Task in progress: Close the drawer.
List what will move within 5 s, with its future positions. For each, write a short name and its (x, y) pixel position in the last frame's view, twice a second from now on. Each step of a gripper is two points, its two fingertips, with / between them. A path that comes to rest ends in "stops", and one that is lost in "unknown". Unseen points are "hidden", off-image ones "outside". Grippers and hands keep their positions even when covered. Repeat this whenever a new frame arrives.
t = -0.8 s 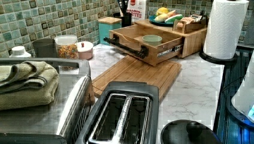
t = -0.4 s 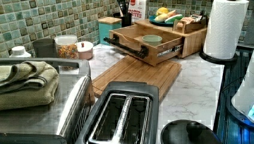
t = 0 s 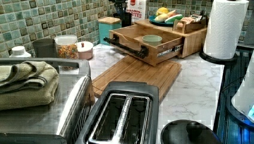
wooden drawer with black handle: (145, 44) (145, 44) (145, 44) (145, 44) (145, 44) (146, 44) (146, 44) (150, 42) (157, 40) (166, 37) (168, 36)
light green bowl: (152, 41) (152, 41) (152, 41) (152, 41) (152, 41) (153, 41) (153, 41) (157, 39) (159, 39) hidden hidden
black robot gripper: (123, 17)/(121, 16) (116, 35)/(115, 34) (112, 42)/(110, 41) (111, 46)/(110, 45) (113, 47)/(112, 47) (115, 49)/(114, 48) (117, 51)/(115, 50) (124, 48)/(122, 47) (133, 45)/(131, 44) (144, 41)/(142, 40) (148, 41)/(146, 40)

